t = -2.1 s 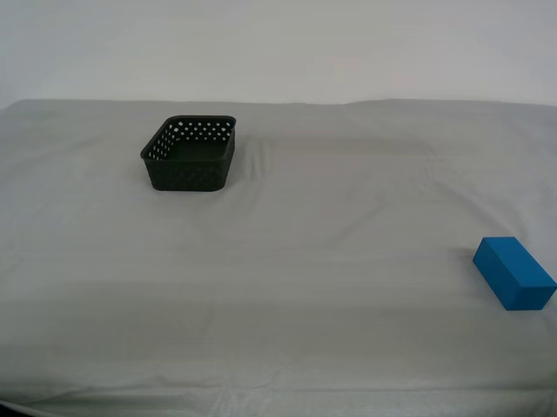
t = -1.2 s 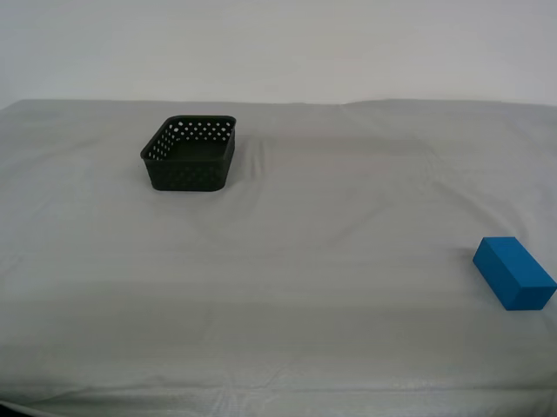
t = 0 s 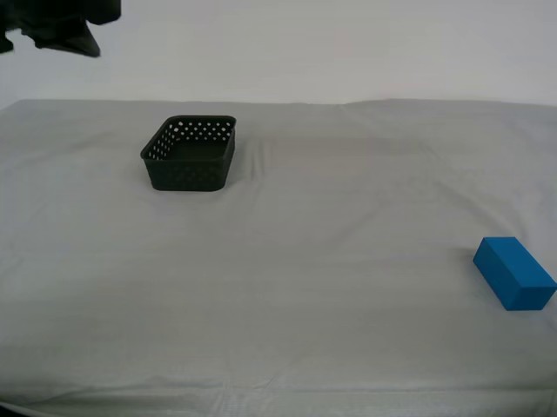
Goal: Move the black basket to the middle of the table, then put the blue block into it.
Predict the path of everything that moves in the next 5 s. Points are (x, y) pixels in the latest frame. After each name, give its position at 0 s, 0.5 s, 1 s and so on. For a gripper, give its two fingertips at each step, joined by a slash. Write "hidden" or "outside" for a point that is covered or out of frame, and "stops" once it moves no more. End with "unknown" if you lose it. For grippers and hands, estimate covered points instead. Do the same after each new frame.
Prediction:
black perforated basket: (191, 153) (191, 153) (190, 153) (190, 152) (195, 152) (221, 162) (252, 175) (284, 189) (286, 196) stops
left gripper: (95, 56)/(99, 55) (128, 104)/(144, 101) (136, 137)/(164, 134) (150, 150)/(176, 152) (160, 154)/(171, 154) (186, 156)/(196, 155) (217, 157)/(233, 156) (248, 158)/(270, 157) (244, 125)/(277, 123) (220, 115)/(253, 113) (195, 107)/(226, 104)

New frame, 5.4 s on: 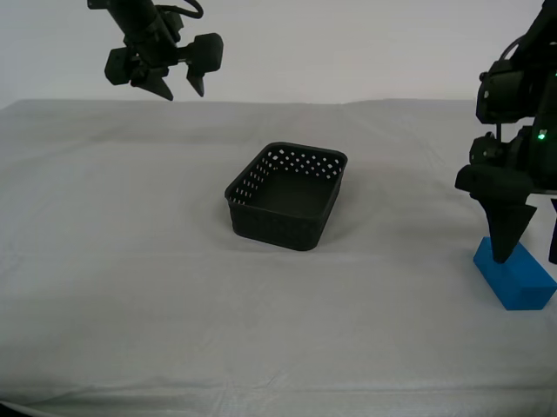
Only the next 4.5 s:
blue block: (514, 274) (517, 274) (492, 239) (397, 153) (315, 126) (314, 172) (320, 189) stops
right gripper: (499, 262)/(553, 262) (501, 285)/(545, 279) (475, 256)/(515, 250) (379, 168)/(417, 165) (299, 141)/(332, 140) (267, 133)/(305, 140) stops

